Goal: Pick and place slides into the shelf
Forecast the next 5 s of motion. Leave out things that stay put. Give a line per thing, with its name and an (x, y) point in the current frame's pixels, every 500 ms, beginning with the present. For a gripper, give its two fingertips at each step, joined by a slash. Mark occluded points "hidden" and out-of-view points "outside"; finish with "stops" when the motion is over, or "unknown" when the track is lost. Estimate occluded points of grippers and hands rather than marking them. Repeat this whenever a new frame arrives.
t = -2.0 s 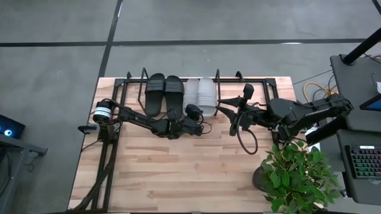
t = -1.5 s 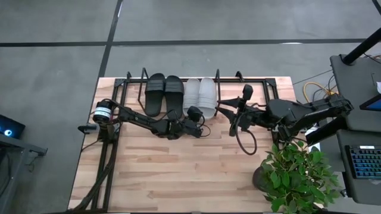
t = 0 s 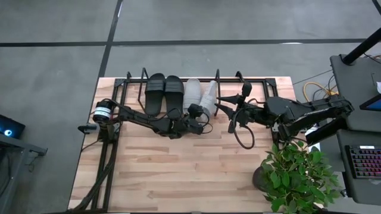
robot's left gripper: (202, 107)/(199, 111) (198, 105)/(196, 110) (183, 95)/(186, 103) (174, 109)/(176, 119) (165, 104)/(167, 115) stops
robot's right gripper: (215, 103)/(216, 99) (215, 104)/(216, 99) (213, 108)/(214, 103) (203, 114)/(204, 112) (200, 124)/(201, 122) (195, 145)/(196, 139) (200, 133)/(204, 127) (204, 131)/(209, 125) (202, 129)/(207, 124) (200, 125)/(206, 120) (200, 118)/(206, 114)

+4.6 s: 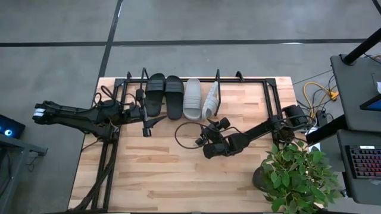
robot's right gripper: (200, 123)/(206, 119) (200, 118)/(206, 114) (202, 116)/(202, 116) (201, 117)/(202, 116) (206, 117)/(206, 117) (206, 115)/(206, 115) (206, 113)/(206, 113) (211, 116)/(211, 116) (210, 115)/(210, 115) (209, 115)/(210, 115) (213, 117)/(213, 117)

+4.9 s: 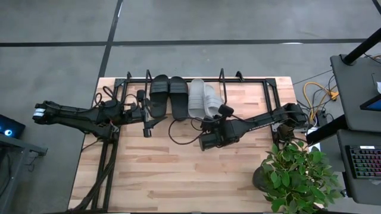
light grey slide sandal: (213, 102) (214, 101) (216, 102) (217, 100) (218, 99) (218, 99) (219, 98) stops
robot's left gripper: (165, 105)/(167, 116) (165, 105)/(167, 116) (166, 105)/(167, 116) (166, 105)/(167, 116) (166, 105)/(167, 116) (166, 106)/(167, 116) (166, 105)/(167, 116) (166, 105)/(167, 116) (166, 106)/(168, 117) (177, 114)/(178, 124) (185, 127)/(185, 136)
robot's right gripper: (212, 117)/(213, 117) (212, 119)/(212, 119) (212, 117)/(213, 116) (215, 115)/(215, 115) stops

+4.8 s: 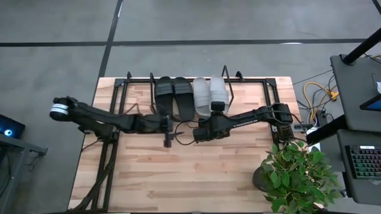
robot's left gripper: (184, 122)/(184, 131) (192, 128)/(193, 136) (183, 128)/(182, 138) (159, 129)/(155, 140) stops
robot's right gripper: (216, 112)/(216, 112) (218, 111)/(218, 110) (221, 106)/(221, 106) (222, 109)/(222, 109) (225, 113)/(225, 112) (220, 113)/(220, 111) (220, 113)/(220, 108) (220, 115)/(221, 108) (219, 118)/(220, 109) (211, 127)/(213, 118) (208, 130)/(210, 120)

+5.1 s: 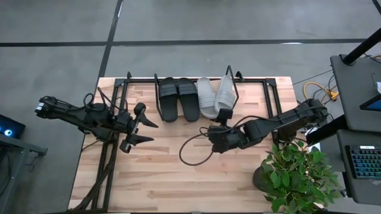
robot's left gripper: (158, 127)/(154, 138) (162, 129)/(158, 140) (163, 130)/(158, 141) (165, 131)/(160, 142) (165, 132)/(165, 134) (179, 124)/(179, 124) (173, 128)/(173, 128) (162, 133)/(162, 133) (157, 132)/(157, 132) (156, 132)/(156, 132) (159, 134)/(159, 134)
robot's right gripper: (208, 130)/(210, 120) (200, 135)/(202, 125) (201, 140)/(202, 128) (202, 139)/(203, 128) (205, 136)/(207, 126) (213, 132)/(216, 123) (216, 132)/(219, 123) (215, 132)/(218, 123) (214, 131)/(217, 123) (200, 123)/(202, 117) (191, 113)/(191, 108)

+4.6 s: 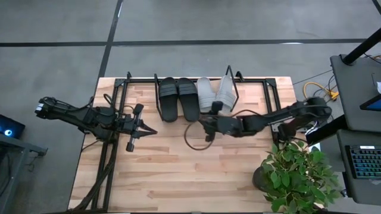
robot's left gripper: (157, 132)/(157, 132) (158, 133)/(158, 133) (154, 131)/(154, 131) (155, 131)/(155, 131) (155, 131)/(155, 131) (155, 131)/(155, 131) (155, 131)/(155, 131) (157, 119)/(157, 119) stops
robot's right gripper: (198, 119)/(199, 113) (190, 111)/(190, 106) (190, 100)/(190, 96) (192, 102)/(192, 97) (191, 103)/(191, 98) (190, 105)/(190, 100) (190, 109)/(191, 104) (195, 107)/(195, 102) (198, 108)/(198, 103) (195, 119)/(195, 114) (195, 126)/(195, 122)

